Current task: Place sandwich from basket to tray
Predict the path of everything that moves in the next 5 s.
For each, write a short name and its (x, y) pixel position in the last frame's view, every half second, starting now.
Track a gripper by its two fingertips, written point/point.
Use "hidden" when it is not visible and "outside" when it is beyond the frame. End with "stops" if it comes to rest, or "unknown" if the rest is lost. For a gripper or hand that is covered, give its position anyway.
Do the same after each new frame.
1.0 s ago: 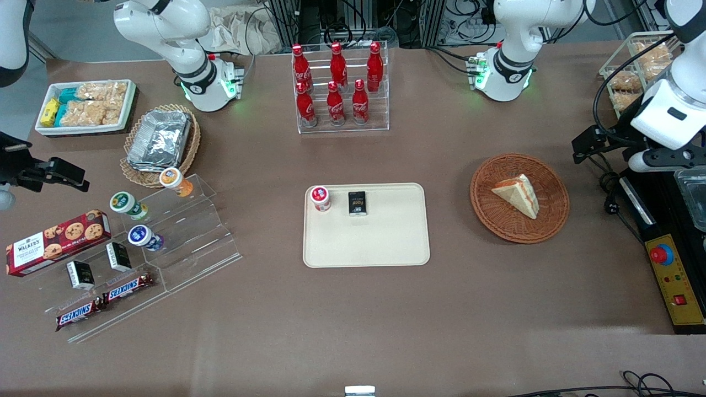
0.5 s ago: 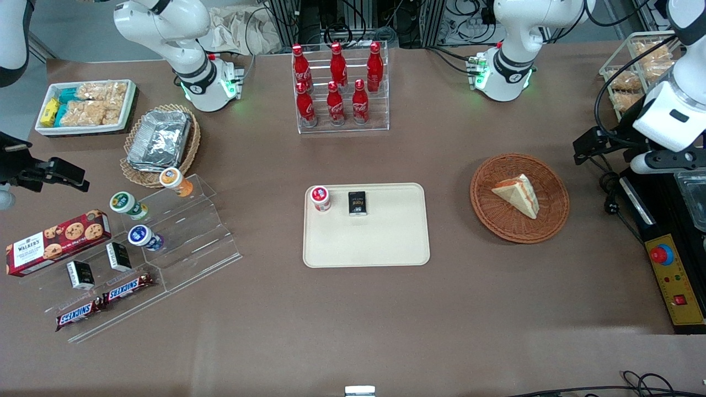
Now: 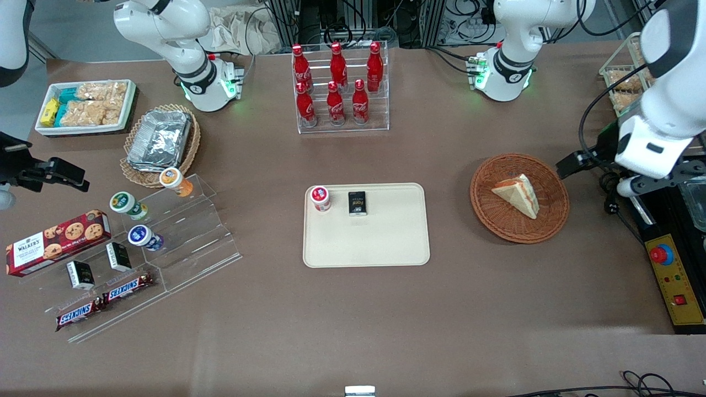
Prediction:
triangular sandwich: (518, 195) (518, 195) (518, 195) (518, 195) (518, 196) (518, 197) (521, 198) (532, 188) (499, 186) (440, 207) (417, 225)
gripper: (561, 177)/(599, 164) (530, 199)/(555, 178) (518, 206)/(536, 181) (516, 202)/(534, 179) (518, 202)/(535, 179) (515, 201)/(527, 182) (518, 199)/(523, 191) (536, 185)/(541, 179) (497, 168)/(505, 165) (430, 197)/(437, 196) (412, 217)/(418, 218)

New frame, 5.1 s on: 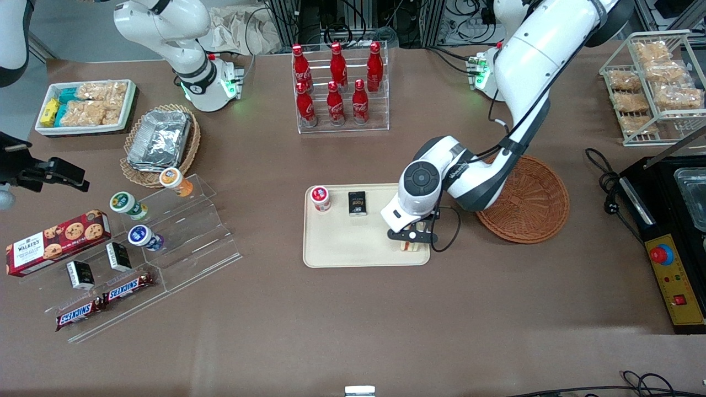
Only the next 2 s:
gripper: (410, 218)/(416, 219) (400, 220)/(422, 221) (409, 227)/(442, 221) (506, 202)/(543, 190) (604, 140)/(650, 137)

